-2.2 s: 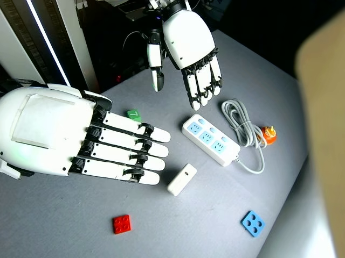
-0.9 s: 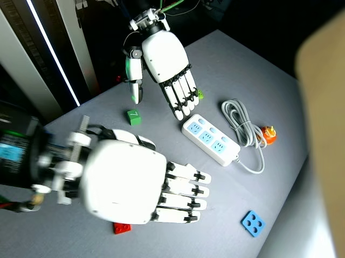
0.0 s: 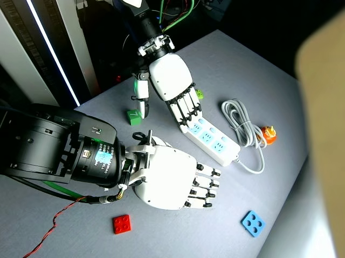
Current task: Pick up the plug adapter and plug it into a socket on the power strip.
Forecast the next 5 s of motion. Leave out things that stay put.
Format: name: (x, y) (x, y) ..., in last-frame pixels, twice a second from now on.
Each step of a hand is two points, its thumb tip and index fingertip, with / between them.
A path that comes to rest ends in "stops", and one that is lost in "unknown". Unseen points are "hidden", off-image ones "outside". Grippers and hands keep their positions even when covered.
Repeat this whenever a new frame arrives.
left robot hand: (171, 149)/(220, 174) (174, 158)/(218, 183) (178, 161)/(220, 185) (179, 161)/(218, 184) (178, 169)/(205, 182) (191, 163)/(215, 172) (207, 153)/(232, 161) (221, 145)/(244, 152) (226, 138)/(248, 145) (227, 134)/(249, 141) (222, 138)/(245, 144)

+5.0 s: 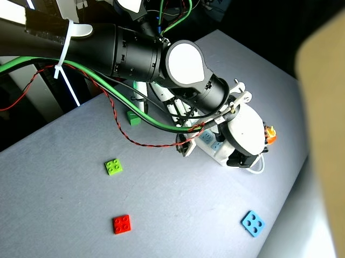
white plug adapter: (227, 148) (225, 147) (223, 144) (221, 145) (221, 147) (220, 145) (220, 145) (221, 146) (223, 148) (223, 147) (220, 146)
left robot hand: (223, 138)/(245, 144) (220, 137)/(243, 142) (218, 134)/(240, 140) (216, 135)/(239, 141) (216, 136)/(238, 142) (215, 135)/(238, 141) (215, 135)/(238, 141) (216, 136)/(239, 142) (218, 138)/(241, 144) (218, 137)/(240, 142) (216, 137)/(238, 142)

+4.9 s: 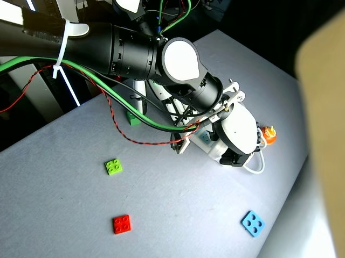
left robot hand: (216, 137)/(238, 142) (216, 137)/(238, 142) (216, 136)/(239, 141) (216, 137)/(238, 142) (215, 137)/(238, 142) (214, 138)/(238, 143) (213, 136)/(243, 134) (213, 128)/(252, 117) (204, 123)/(243, 116) (181, 126)/(218, 129) (141, 126)/(171, 134)
right robot hand: (142, 116)/(183, 132) (142, 116)/(183, 132) (143, 116)/(183, 132) (142, 116)/(183, 132) (142, 116)/(183, 132) (142, 116)/(182, 132) (142, 116)/(182, 131) (142, 114)/(182, 129) (146, 109)/(188, 121) (156, 102)/(205, 112) (168, 102)/(183, 103)

